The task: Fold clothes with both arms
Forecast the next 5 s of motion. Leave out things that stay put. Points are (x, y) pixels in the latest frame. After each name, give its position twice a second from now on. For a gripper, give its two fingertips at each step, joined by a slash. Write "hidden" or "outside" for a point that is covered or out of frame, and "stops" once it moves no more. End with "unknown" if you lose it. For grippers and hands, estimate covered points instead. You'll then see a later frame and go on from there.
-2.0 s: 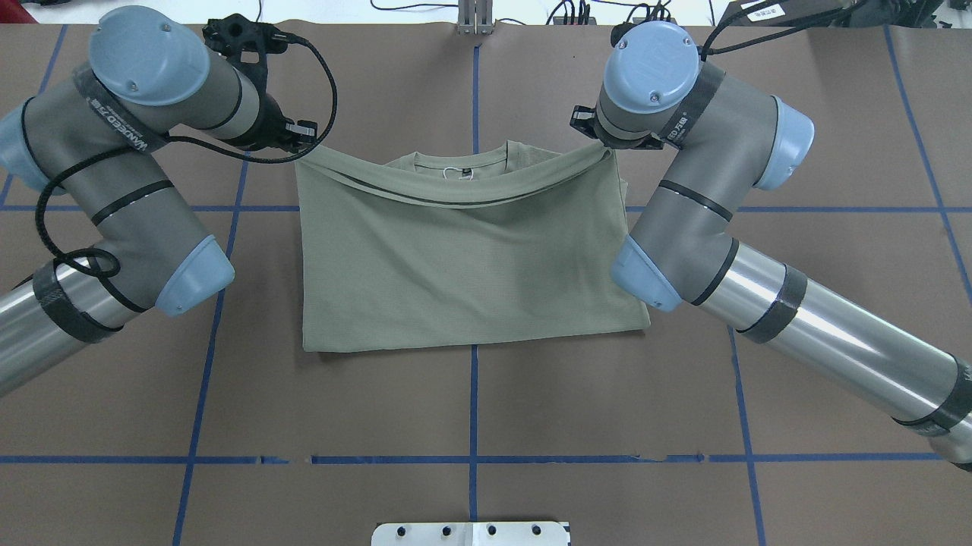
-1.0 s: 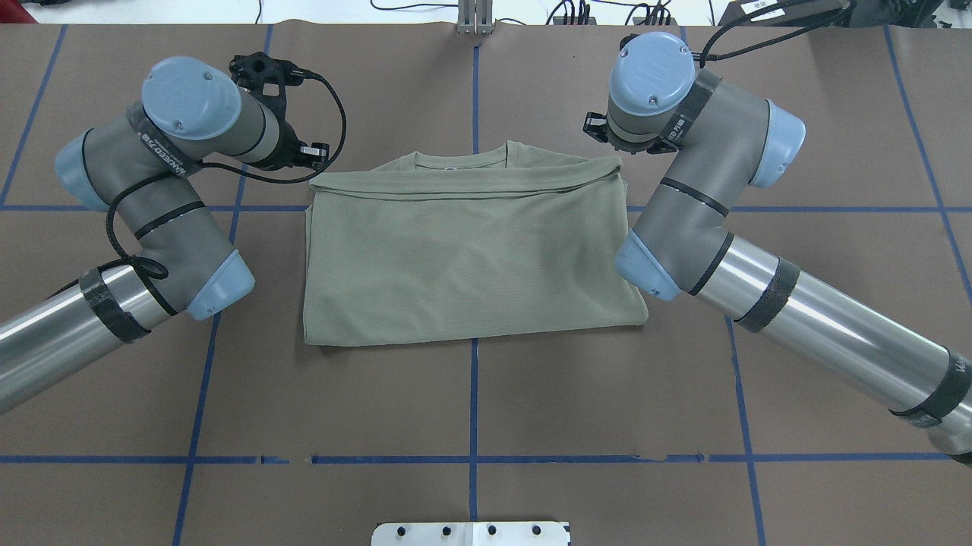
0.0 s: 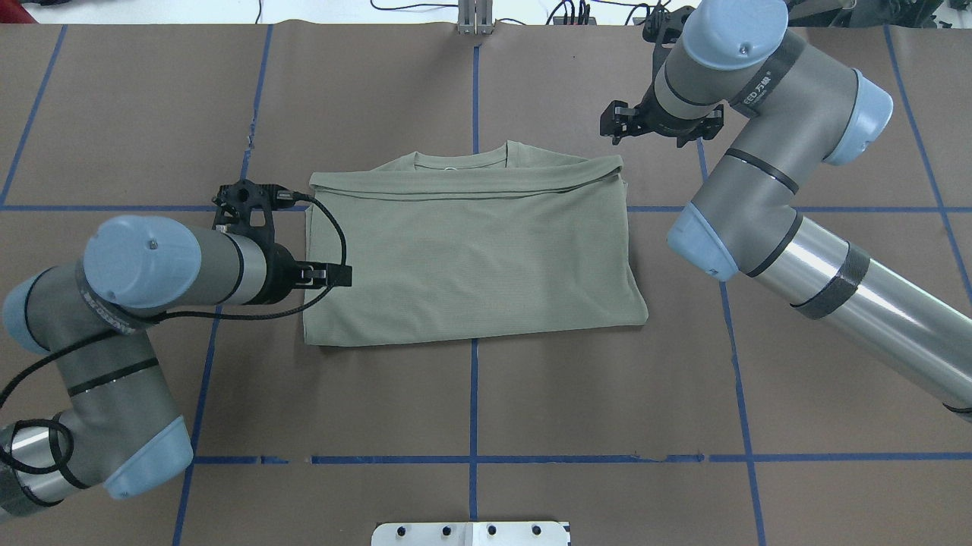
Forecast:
olive green shirt: (471, 249) (471, 249) (470, 249) (453, 247) (410, 235) (371, 201) (357, 187) stops
robot's left gripper: (293, 275)/(345, 276) (299, 319)/(344, 318) (322, 324)/(325, 324) (279, 296)/(280, 296) (224, 185)/(225, 185) (232, 91)/(233, 91) (221, 64)/(236, 70) (184, 67)/(233, 84) (180, 78)/(229, 95) (183, 85)/(232, 101) (184, 87)/(233, 103)
robot's right gripper: (616, 140)/(675, 142) (617, 139)/(675, 141) (618, 140)/(676, 142) (618, 141)/(677, 142) (618, 142)/(676, 145) (616, 144)/(675, 146) (579, 151)/(636, 154) (477, 141)/(528, 151) (445, 164)/(478, 171) (451, 179)/(480, 185) (454, 190)/(482, 194)

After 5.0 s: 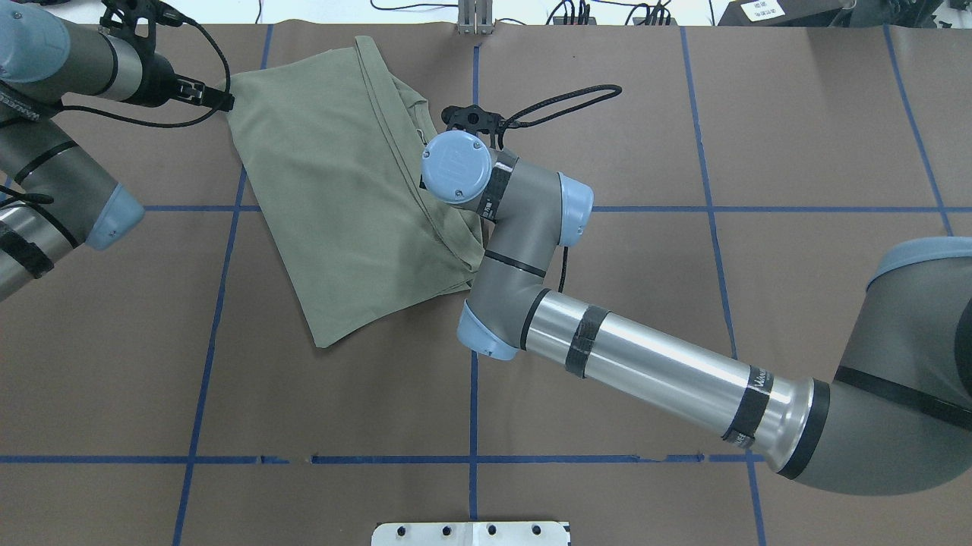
olive green shirt: (357, 187) (357, 187) (357, 187) (368, 194) (429, 234) (481, 269) stops
robot's left gripper: (184, 87)/(233, 103) (183, 89)/(232, 105) (182, 90)/(231, 106) (181, 91)/(230, 108) (183, 94)/(232, 111) (189, 98)/(237, 115) (194, 101)/(242, 118) (200, 101)/(247, 119) (210, 112)/(257, 127) (218, 118)/(264, 133) (218, 119)/(265, 133)
robot's right gripper: (455, 190)/(482, 195) (462, 194)/(479, 197) (467, 195)/(471, 195) (484, 202)/(486, 203) (546, 273)/(548, 273) (595, 321)/(597, 322) (564, 314)/(603, 313) (519, 330)/(570, 322) (538, 353)/(575, 342) (552, 360)/(580, 351) (553, 365)/(572, 358)

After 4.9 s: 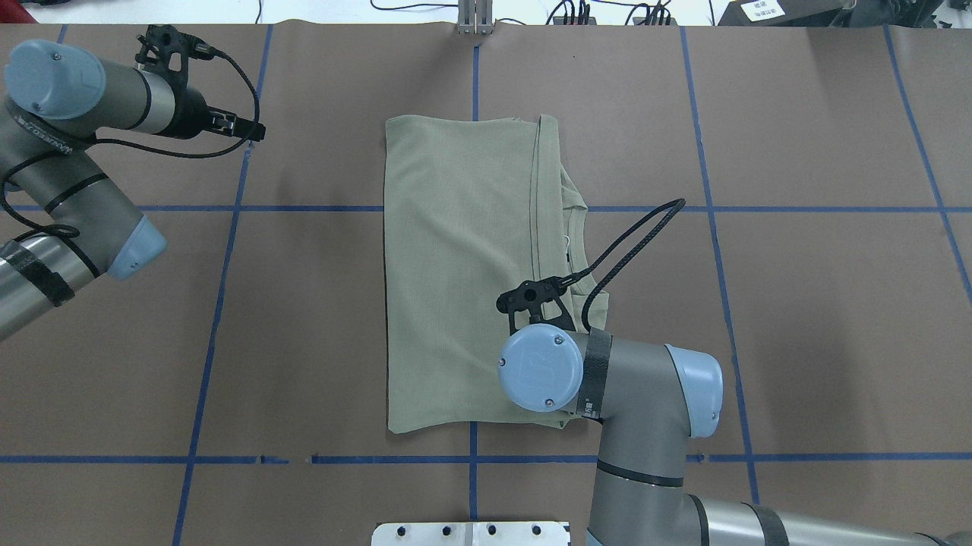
robot's right gripper: (553, 363)/(572, 357) (548, 377)/(569, 370) (553, 379)/(573, 372) (564, 370)/(571, 368) (584, 359)/(585, 358) (618, 363)/(620, 362) (609, 370)/(639, 367) (566, 329)/(626, 316) (551, 291)/(607, 275) (561, 292)/(614, 276) (583, 284)/(636, 266)

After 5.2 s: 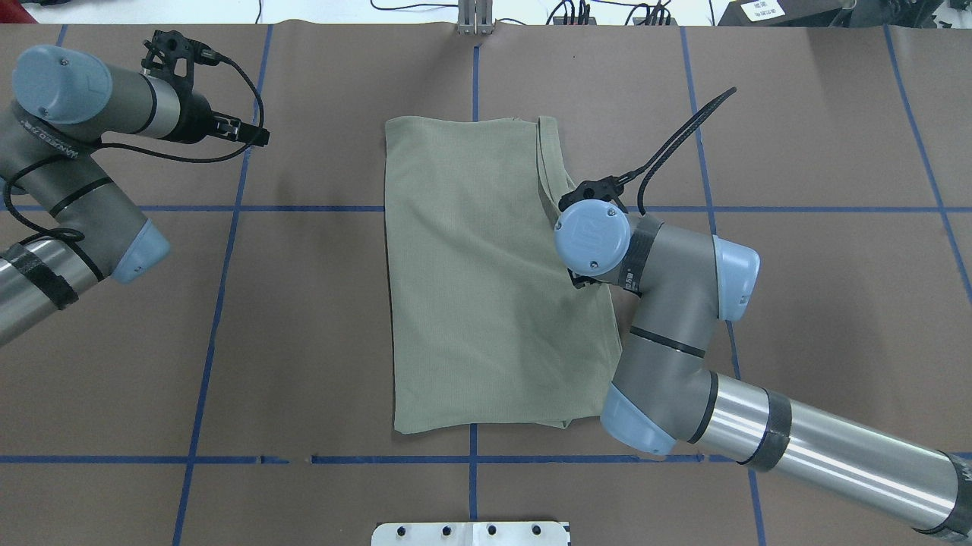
olive green shirt: (497, 276) (497, 276) (497, 276) (497, 276) (497, 276) (500, 275) (514, 269) (524, 265) stops
robot's left gripper: (223, 123)/(268, 138) (224, 124)/(270, 139) (226, 123)/(272, 138) (231, 118)/(277, 133) (233, 117)/(278, 133) (232, 117)/(277, 133) (233, 117)/(278, 134) (237, 127)/(281, 144) (248, 131)/(292, 144) (279, 180)/(330, 182) (347, 297)/(400, 287)
robot's right gripper: (601, 277)/(653, 258) (644, 261)/(697, 242) (585, 220)/(640, 203) (546, 201)/(600, 186) (551, 209)/(603, 195) (567, 218)/(617, 202) (607, 210)/(656, 189) (629, 183)/(680, 163) (631, 158)/(685, 143) (640, 168)/(696, 171) (649, 215)/(702, 235)

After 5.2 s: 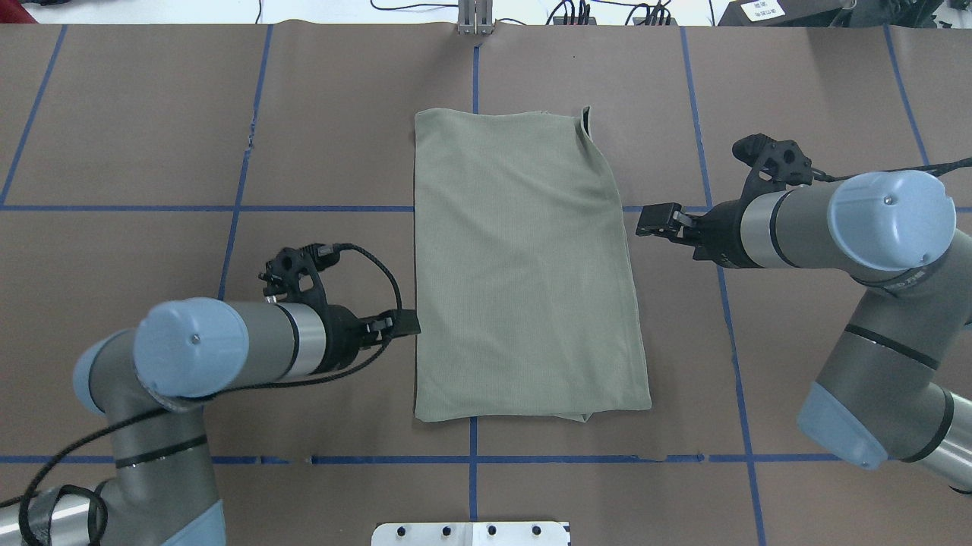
robot's left gripper: (369, 336)/(416, 323) (393, 396)/(434, 380) (406, 403)/(440, 387) (413, 403)/(446, 388) (420, 411)/(453, 396) (425, 413)/(452, 401) (440, 399)/(442, 398) stops
robot's right gripper: (640, 228)/(693, 250) (630, 236)/(683, 259) (629, 236)/(682, 258) (629, 236)/(682, 258) (629, 236)/(682, 258) (627, 239)/(679, 263) (580, 267)/(626, 300) (557, 332)/(605, 367) (579, 362)/(629, 394) (581, 376)/(631, 406) (580, 377)/(627, 406)

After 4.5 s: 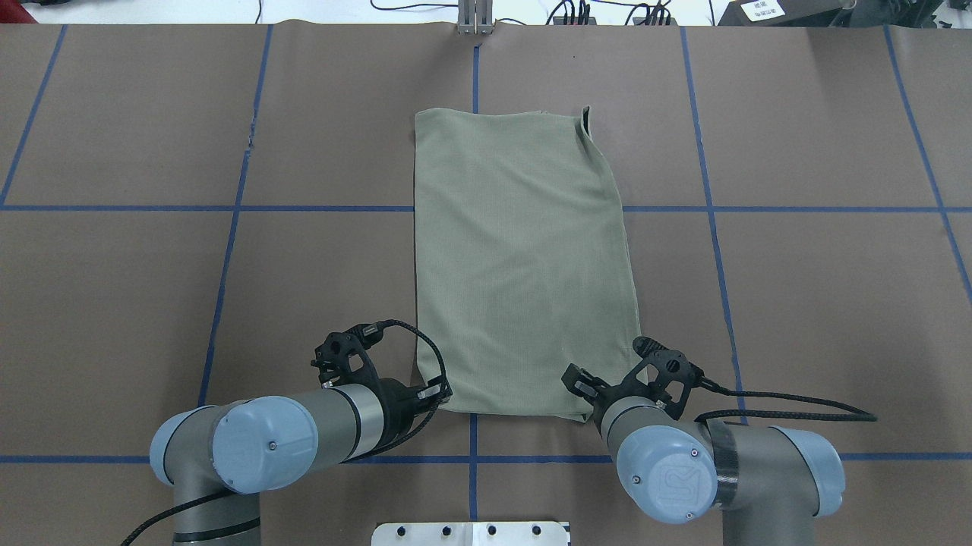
olive green shirt: (524, 265) (524, 265) (523, 264) (523, 263) (519, 276) (508, 314) (500, 324) (499, 307) (498, 302) stops
robot's left gripper: (444, 394)/(446, 393) (443, 394)/(446, 393) (443, 394)/(445, 393) (444, 394)/(446, 393) (431, 396)/(434, 395) (389, 406)/(392, 405) (400, 377)/(403, 376) (409, 297)/(412, 296) (421, 246)/(424, 246) (416, 231)/(418, 231) (416, 230)/(421, 229)
robot's right gripper: (581, 375)/(631, 406) (581, 377)/(627, 406) (572, 375)/(612, 402) (570, 373)/(582, 382) (573, 368)/(577, 371) (573, 398)/(578, 402) (566, 376)/(571, 380) (546, 305)/(550, 308) (537, 267)/(541, 270) (535, 249)/(539, 252) (529, 234)/(546, 244)

